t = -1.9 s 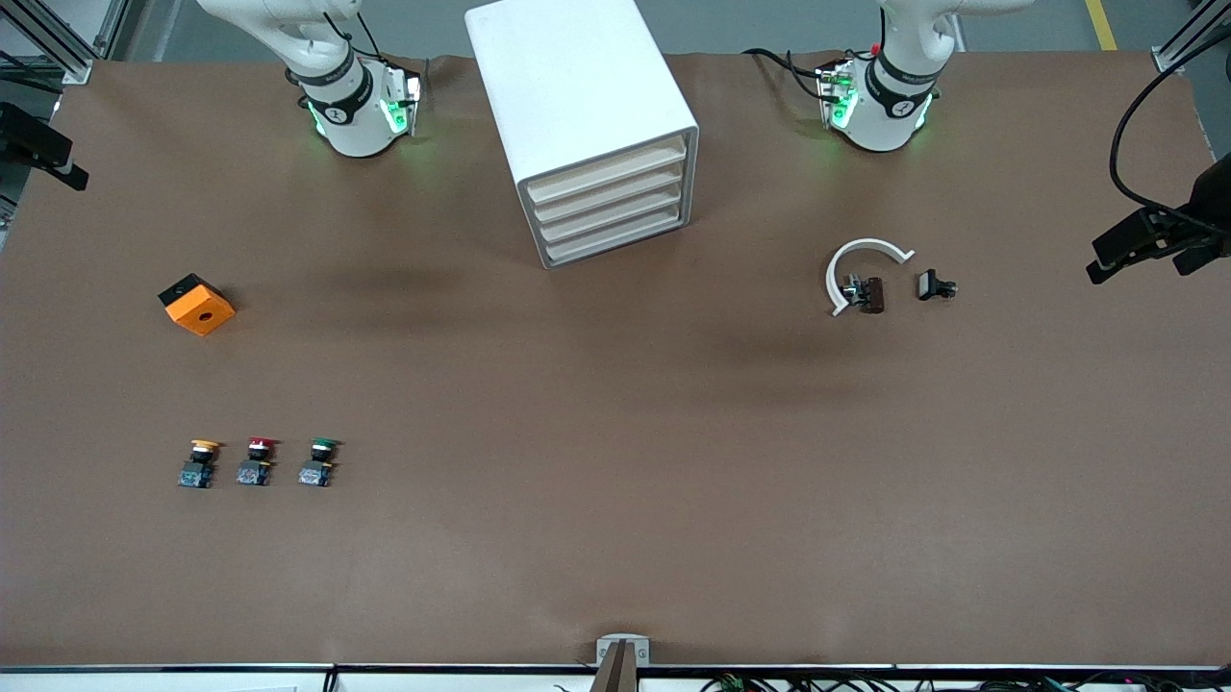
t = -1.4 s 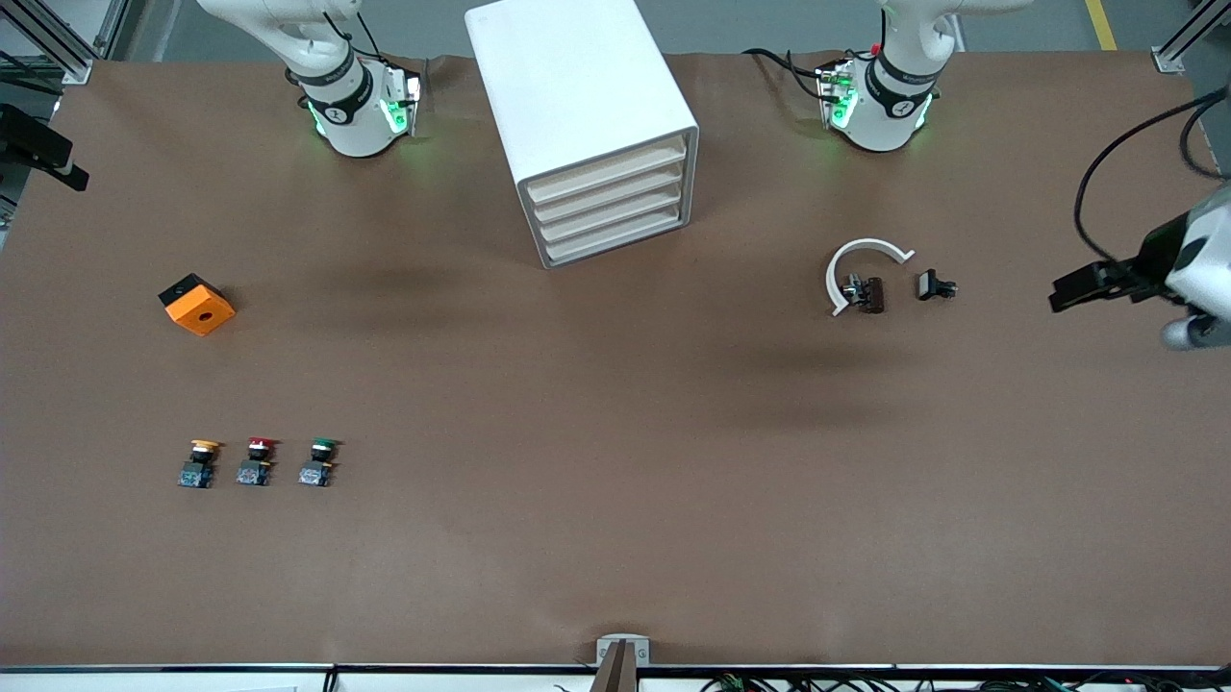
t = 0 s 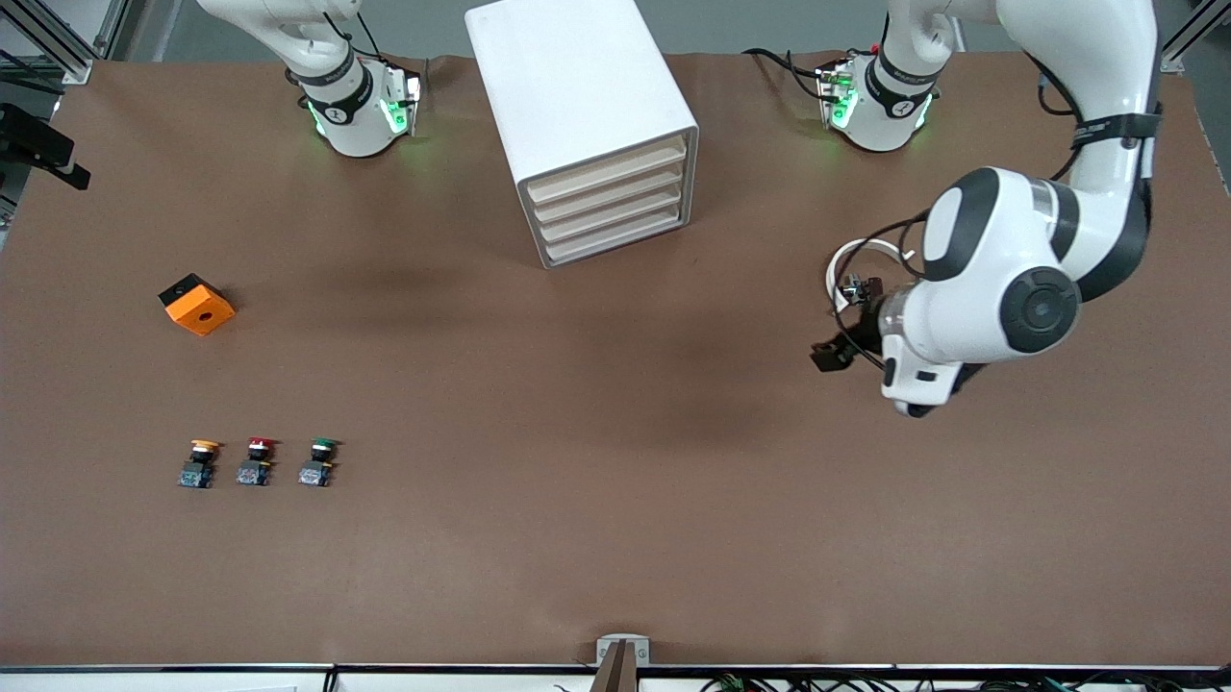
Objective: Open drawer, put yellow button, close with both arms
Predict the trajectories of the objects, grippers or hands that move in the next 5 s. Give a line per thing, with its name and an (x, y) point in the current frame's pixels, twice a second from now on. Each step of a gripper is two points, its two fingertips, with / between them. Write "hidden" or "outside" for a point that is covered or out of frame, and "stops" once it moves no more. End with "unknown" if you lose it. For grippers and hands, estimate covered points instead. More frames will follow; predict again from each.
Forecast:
white drawer: (589, 115) (589, 115) (589, 115) (589, 115) (589, 115) (589, 115) (591, 122) (596, 135) (613, 176) (626, 210) (627, 213)
robot's left gripper: (820, 350)/(867, 314) (754, 321)/(788, 273) (719, 320)/(735, 267) (690, 260)/(698, 218) (662, 208)/(668, 173) (654, 183)/(657, 164) (647, 151)/(648, 143) (651, 157)/(652, 154) (670, 201)/(671, 196) (691, 234)/(693, 227) (689, 260)/(699, 230)
robot's right gripper: (4, 183)/(84, 182) (0, 182)/(81, 181) (0, 181)/(81, 181) (0, 181)/(81, 180) (0, 181)/(81, 180) outside/(78, 180) (47, 250)/(117, 253) (46, 344)/(111, 352) (101, 431)/(160, 438) (154, 464)/(206, 468) (160, 477)/(211, 478)

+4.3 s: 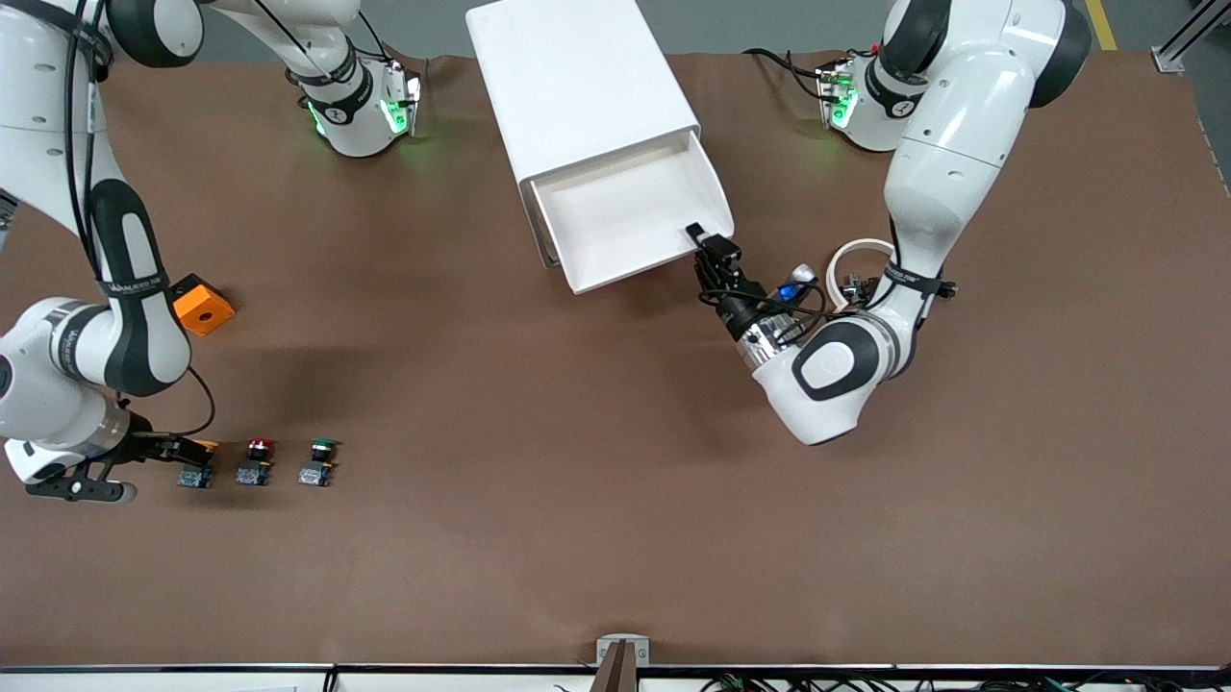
yellow push button: (198, 463) (198, 463) (198, 462) (201, 449) (204, 435) (312, 359) (492, 262) (573, 234) (622, 219) stops
robot's left gripper: (688, 229)/(689, 223) (689, 244)/(695, 225) (691, 287)/(712, 243) (720, 323)/(757, 274) (753, 393)/(792, 355) (792, 454)/(833, 418) (812, 469)/(861, 437) (790, 455)/(842, 425) (766, 441)/(822, 416) (752, 428)/(808, 404) (713, 405)/(771, 386)
robot's right gripper: (140, 456)/(195, 461) (155, 474)/(207, 475) (167, 479)/(214, 479) (184, 479)/(206, 479) (190, 453)/(213, 456) (293, 374)/(318, 383) (472, 273)/(497, 287) (562, 224)/(584, 239) (593, 230)/(614, 244) (601, 230)/(622, 244) (587, 220)/(635, 253)

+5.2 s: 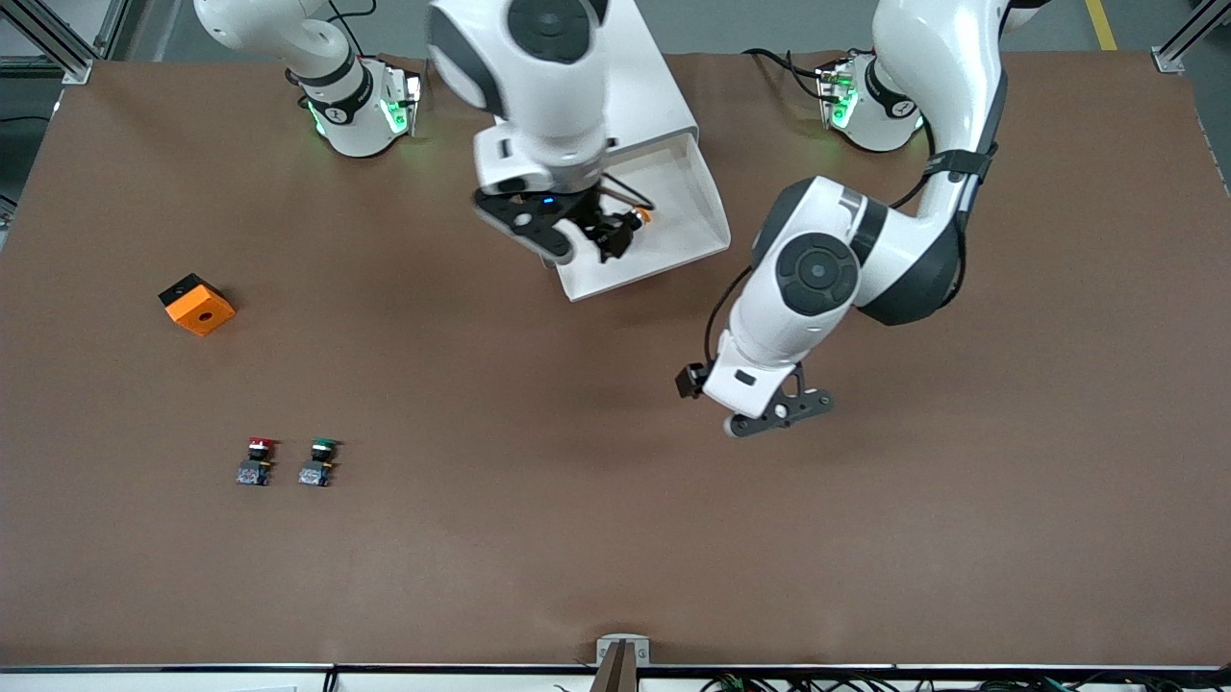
white drawer: (627, 213) (627, 213) (627, 212) (618, 189) (609, 167) (596, 134) (589, 118) stops
robot's left gripper: (695, 391)/(753, 374) (655, 344)/(712, 331) (641, 301)/(697, 289) (625, 283)/(680, 272) (603, 255)/(658, 245) (581, 222)/(635, 211) (569, 196)/(622, 184) (568, 196)/(620, 183) (605, 268)/(659, 248) (707, 316)/(764, 300) (857, 336)/(919, 324)
robot's right gripper: (550, 223)/(603, 256) (356, 250)/(424, 273) (155, 295)/(227, 300) (70, 287)/(143, 288) (71, 287)/(145, 286) (69, 287)/(143, 286) (36, 282)/(112, 284) (5, 257)/(84, 260) outside/(68, 219) outside/(72, 216) (21, 202)/(98, 201)

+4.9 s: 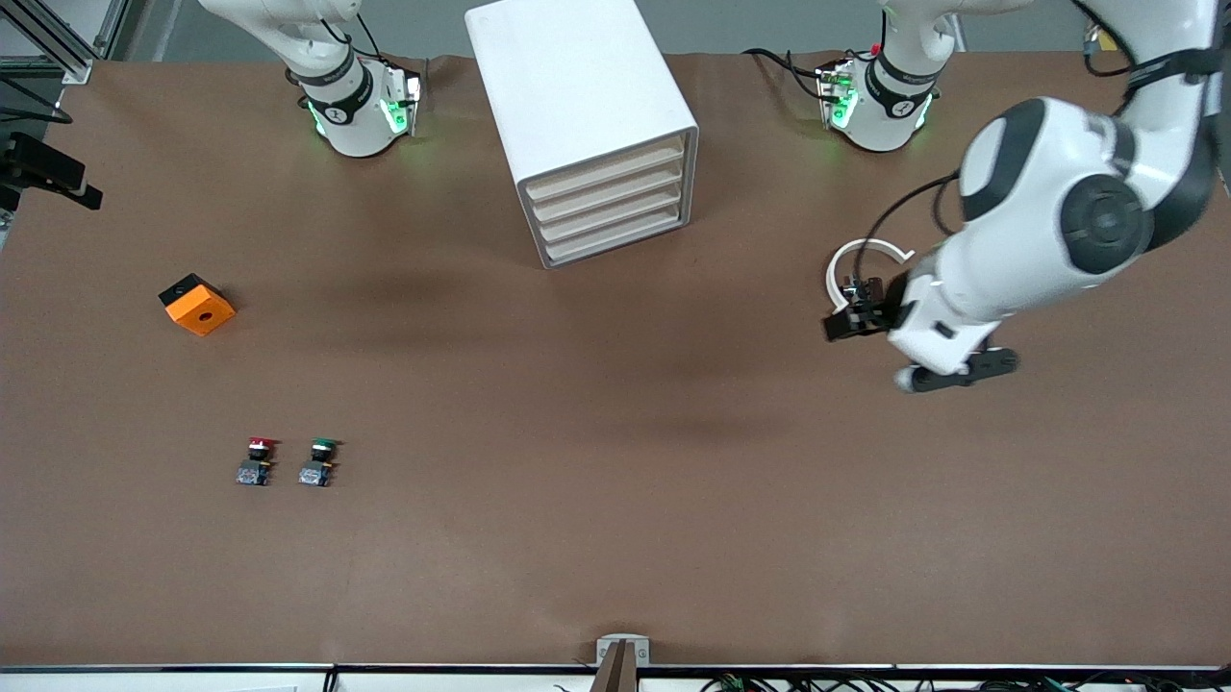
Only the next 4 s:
robot's left gripper: (828, 334)/(889, 322) (960, 326)/(1027, 326) (1045, 273)/(1123, 278) (1044, 267)/(1123, 272) (1040, 267)/(1120, 273) (1054, 266)/(1135, 270) (1064, 267)/(1148, 271) (1078, 287)/(1162, 289) (1078, 286)/(1163, 286)

